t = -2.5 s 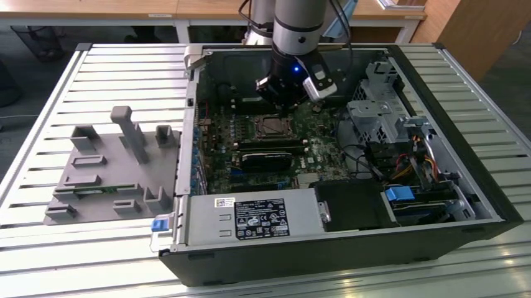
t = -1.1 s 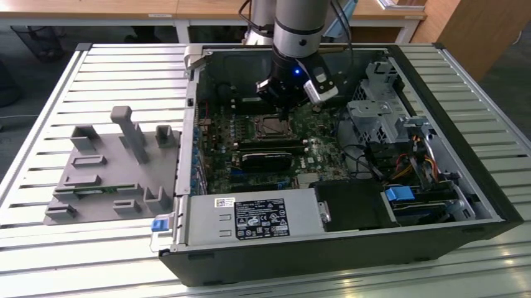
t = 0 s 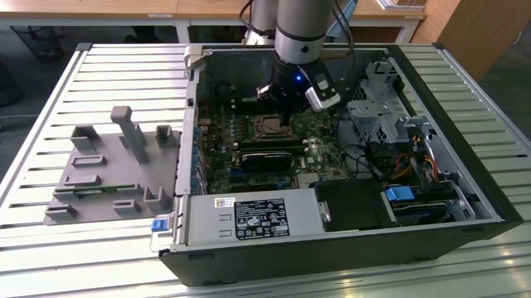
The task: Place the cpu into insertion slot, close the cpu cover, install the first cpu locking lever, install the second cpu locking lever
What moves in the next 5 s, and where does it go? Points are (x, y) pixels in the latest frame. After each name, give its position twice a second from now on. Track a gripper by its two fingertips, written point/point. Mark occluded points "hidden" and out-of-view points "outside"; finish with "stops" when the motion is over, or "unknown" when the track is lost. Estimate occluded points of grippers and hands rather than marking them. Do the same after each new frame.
metal cpu locking lever: (289, 126) (289, 126) (289, 127) (287, 127) (284, 128) (282, 129) (281, 130) (280, 131) stops
gripper: (285, 125)/(284, 125) (285, 127)/(285, 128) (285, 129)/(285, 129) (284, 131)/(284, 131) (279, 130)/(279, 130) (275, 130)/(275, 130) (275, 132)/(274, 132) (271, 133)/(271, 133) (268, 134)/(268, 134) stops

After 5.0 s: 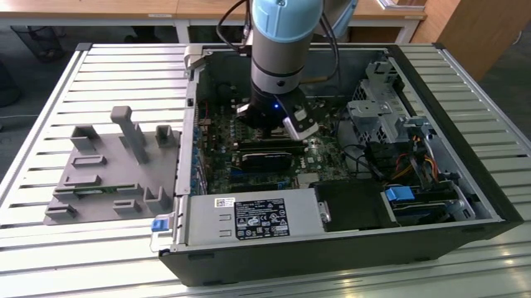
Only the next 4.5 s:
gripper: (267, 136)/(266, 136) (264, 137)/(264, 137) (262, 138)/(262, 138) (262, 139)/(262, 139) (260, 140)/(259, 140) stops

